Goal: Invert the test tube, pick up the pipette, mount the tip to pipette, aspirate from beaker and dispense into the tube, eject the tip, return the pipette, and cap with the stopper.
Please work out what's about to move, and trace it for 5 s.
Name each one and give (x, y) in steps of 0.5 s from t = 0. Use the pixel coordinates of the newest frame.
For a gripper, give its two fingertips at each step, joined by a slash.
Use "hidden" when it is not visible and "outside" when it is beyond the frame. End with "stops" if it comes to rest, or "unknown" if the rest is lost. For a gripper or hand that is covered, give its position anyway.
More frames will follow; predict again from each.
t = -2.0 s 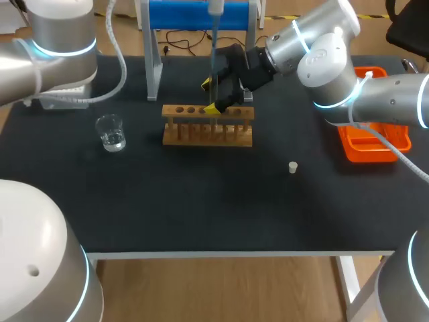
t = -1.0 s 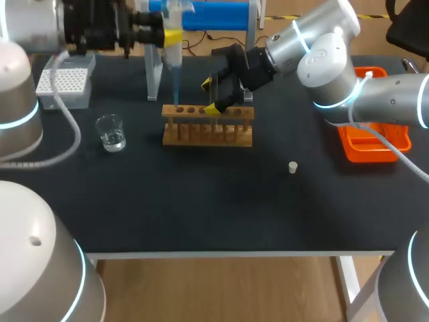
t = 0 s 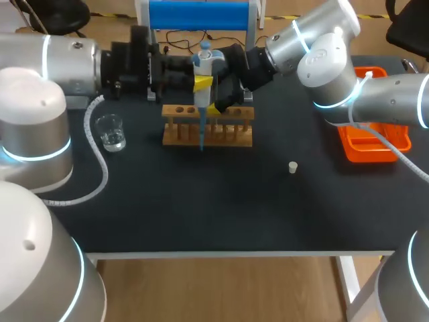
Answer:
robot's right gripper: (203, 112)/(201, 90) (203, 112)/(201, 90) (206, 109)/(204, 88) (229, 111)/(225, 87) (263, 127)/(254, 99) (260, 137)/(250, 107) (238, 125)/(230, 98) (218, 117)/(211, 91) (204, 115)/(197, 87) (199, 112)/(192, 83) (192, 108)/(185, 80)

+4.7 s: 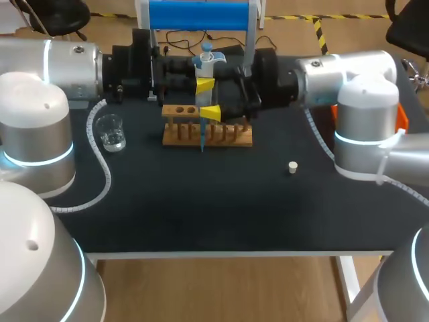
white and blue pipette: (205, 89) (205, 89) (205, 89) (206, 89) (208, 90) (219, 90) (255, 83) (302, 66) (350, 55) (382, 51) (390, 57)
translucent blue pipette tip: (202, 142) (202, 142) (202, 142) (205, 143) (208, 145) (220, 146) (253, 139) (296, 122) (339, 113) (366, 108) (373, 110)
robot's left gripper: (213, 71)/(214, 80) (213, 71)/(214, 80) (213, 71)/(214, 80) (213, 72)/(214, 80) (212, 67)/(215, 84) (211, 61)/(216, 91) stops
robot's right gripper: (197, 111)/(190, 82) (190, 107)/(184, 79) (188, 98)/(185, 87) (189, 97)/(188, 89) (190, 97)/(188, 90) (201, 97)/(200, 89) (239, 94)/(237, 87) (294, 69)/(291, 63) (343, 57)/(340, 51) (373, 58)/(369, 52) (380, 63)/(376, 57)

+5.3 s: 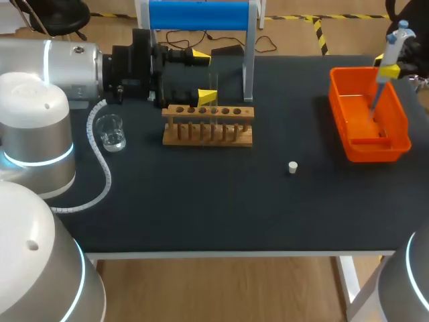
robot's left gripper: (211, 61)/(216, 91) (211, 61)/(216, 91) (211, 61)/(216, 91) (211, 61)/(216, 91) (214, 58)/(219, 89) (254, 30)/(260, 60) (302, 13)/(309, 37) (344, 14)/(354, 37) (353, 22)/(357, 31) (355, 27)/(355, 27) (368, 21)/(368, 21)

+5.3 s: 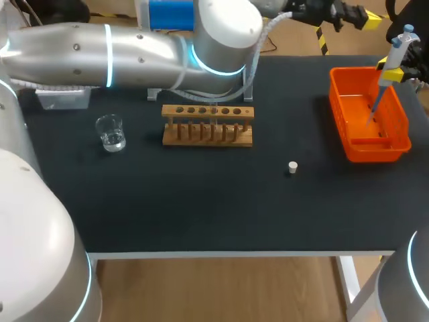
robot's left gripper: (381, 21)/(381, 21) (393, 19)/(393, 19) (398, 24)/(398, 24) (399, 24)/(399, 24) (404, 30)/(404, 30) (400, 29)/(400, 29) (400, 27)/(400, 27) (397, 34)/(397, 34) (397, 28)/(397, 28) (402, 31)/(402, 31) (401, 36)/(401, 36)

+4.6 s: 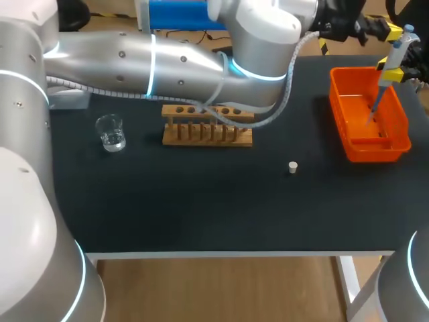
translucent blue pipette tip: (371, 117) (372, 118) (373, 119) (373, 121) (369, 131) (368, 137) stops
robot's left gripper: (402, 32)/(402, 32) (400, 37)/(400, 37) (399, 40)/(399, 40) (398, 43)/(398, 43) (397, 46)/(397, 46) (399, 40)/(399, 40) (398, 21)/(407, 36) (371, 29)/(382, 53) (332, 51)/(342, 78) (288, 75)/(299, 102) (256, 72)/(264, 98)

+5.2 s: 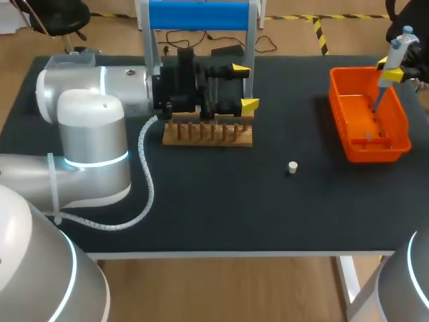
white and blue pipette: (393, 66) (393, 66) (393, 66) (389, 68) (370, 75) (351, 82) (318, 90) (286, 95) (265, 96) (253, 96) (249, 96)
robot's right gripper: (380, 74)/(375, 68) (380, 74)/(375, 68) (380, 74)/(375, 68) (380, 74)/(375, 68) (365, 71)/(360, 64) (338, 91)/(334, 84) (302, 98)/(299, 90) (270, 103)/(267, 95) (249, 107)/(246, 100) (237, 107)/(235, 99) (233, 105)/(231, 97)

